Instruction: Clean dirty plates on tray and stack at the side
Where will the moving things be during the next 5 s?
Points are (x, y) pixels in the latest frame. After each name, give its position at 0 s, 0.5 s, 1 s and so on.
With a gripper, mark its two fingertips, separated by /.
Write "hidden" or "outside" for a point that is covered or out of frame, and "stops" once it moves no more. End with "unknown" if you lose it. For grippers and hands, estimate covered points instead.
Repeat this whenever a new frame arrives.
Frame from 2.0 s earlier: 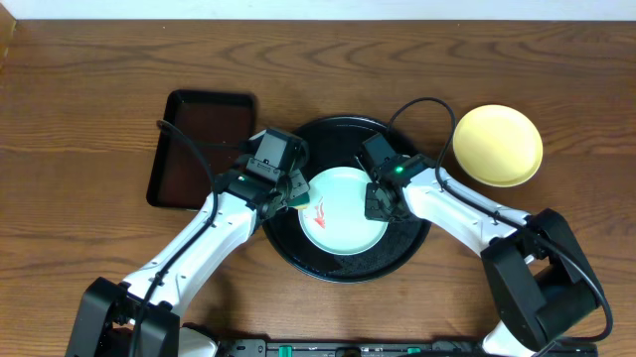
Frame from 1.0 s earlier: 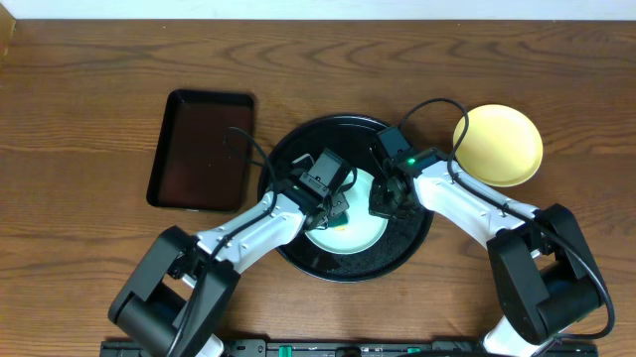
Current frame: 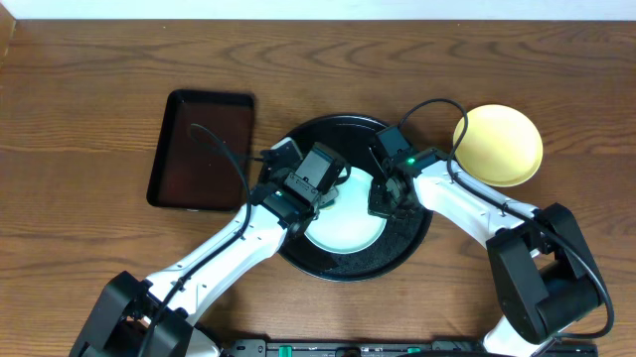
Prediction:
pale green plate: (343, 210) (333, 190) (333, 187) (333, 187) (333, 187) (333, 187) (333, 187) (332, 188) (331, 188) (334, 186) (339, 181)
green and yellow sponge: (325, 190) (340, 194) (343, 190) (341, 186) (323, 179) (324, 176) (343, 189) (327, 189) (311, 189) (292, 187) (271, 183)
left gripper: (315, 184)/(336, 195) (328, 186)/(349, 197) (331, 184)/(352, 195) (330, 180)/(350, 191) (314, 173)/(335, 185) (313, 172)/(336, 179) (331, 183)/(352, 192) (316, 183)/(337, 191) (300, 183)/(323, 189) (281, 182)/(305, 186) (260, 179)/(284, 182)
right gripper: (373, 205)/(383, 208) (364, 195)/(372, 201) (363, 194)/(371, 200) (363, 194)/(371, 200) (363, 194)/(371, 200) (363, 194)/(371, 200) (363, 194)/(371, 200) (361, 195)/(369, 201) (360, 195)/(368, 201) (362, 195)/(370, 201) (365, 195)/(374, 199)

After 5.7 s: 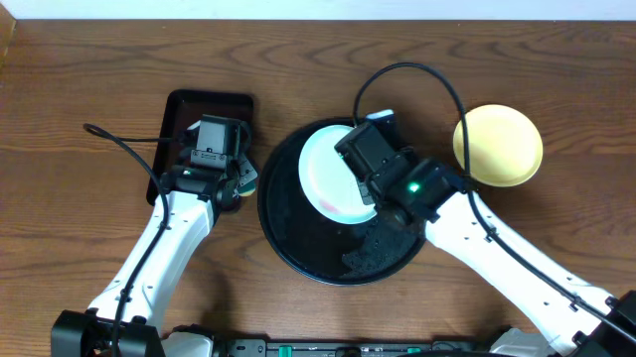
pale green plate: (346, 175) (358, 158) (359, 159) (378, 156) (432, 136) (487, 116) (506, 136) (497, 146) stops
green and yellow sponge: (240, 177) (240, 177) (240, 178) (240, 178) (240, 178) (240, 178) (240, 178) (238, 173) (225, 160) (205, 151) hidden
left gripper: (231, 175)/(255, 176) (231, 175)/(255, 177) (231, 176)/(255, 177) (231, 177)/(256, 178) (231, 177)/(256, 178) (231, 178)/(256, 178) (231, 178)/(256, 178) (227, 173)/(256, 175) (208, 162)/(247, 164) (180, 152)/(232, 156) (172, 156)/(236, 165)
right gripper: (369, 195)/(379, 197) (376, 181)/(385, 183) (367, 182)/(376, 184) (381, 178)/(391, 180) (444, 157)/(453, 160) (507, 135)/(515, 139) (523, 152)/(530, 159) (507, 157)/(515, 168) (461, 171)/(470, 172) (402, 195)/(407, 166) (394, 226)/(397, 189)

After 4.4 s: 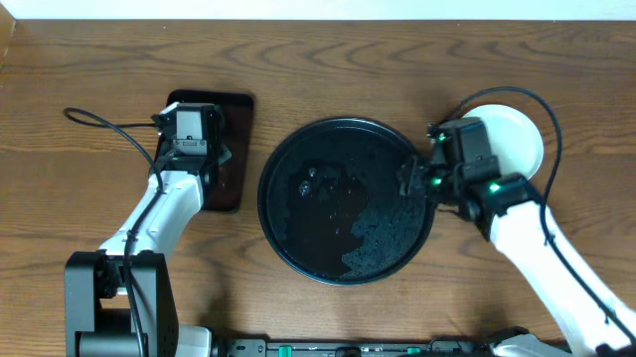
left gripper: (183, 152)/(231, 155) (171, 154)/(236, 163) (175, 167)/(240, 175) (179, 178)/(243, 185) stops
right gripper: (403, 188)/(409, 162) (395, 222)/(399, 184) (390, 243)/(390, 206) (387, 260)/(384, 225) (388, 266)/(384, 229) (392, 262)/(393, 227) (411, 240)/(432, 215) (430, 218)/(472, 204) (447, 210)/(497, 202) (463, 206)/(519, 202) (480, 202)/(540, 203)

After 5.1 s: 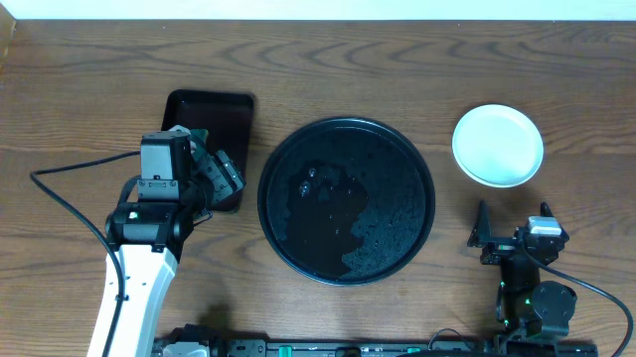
left gripper: (179, 178)/(243, 185) (179, 183)/(243, 190) (179, 187)/(242, 194) (175, 213)/(236, 218) (169, 211)/(224, 211) (168, 210)/(224, 210) (170, 207)/(221, 205) (174, 204)/(221, 201) (178, 202)/(224, 200) stops

